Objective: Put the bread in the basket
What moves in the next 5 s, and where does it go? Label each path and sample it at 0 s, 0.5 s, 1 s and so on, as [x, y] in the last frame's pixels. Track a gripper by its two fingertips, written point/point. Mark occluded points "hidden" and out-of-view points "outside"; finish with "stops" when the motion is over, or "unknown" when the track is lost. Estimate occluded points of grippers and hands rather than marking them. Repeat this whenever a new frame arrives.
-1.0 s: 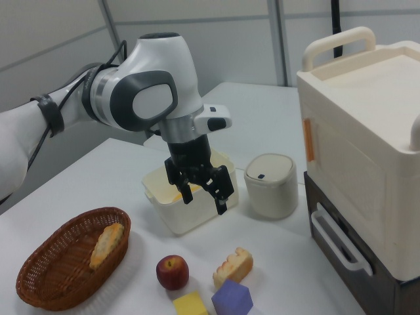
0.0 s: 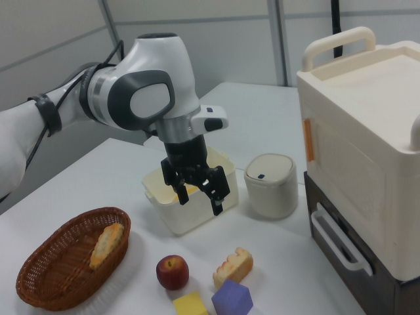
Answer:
ridged golden bread: [233, 268] [233, 268] [233, 268] [233, 268] [230, 263] [224, 252] [203, 239] [153, 220] [121, 219] [107, 236] [67, 249]
gripper: [218, 212]/[187, 203] [232, 236]/[201, 224] [248, 252]/[221, 238] [251, 266]/[226, 250] [243, 274]/[223, 260] [233, 264]/[230, 262] [205, 235]/[202, 234] [152, 216]/[149, 215] [109, 207]/[107, 207] [95, 208]/[85, 206] [121, 200]/[100, 193]

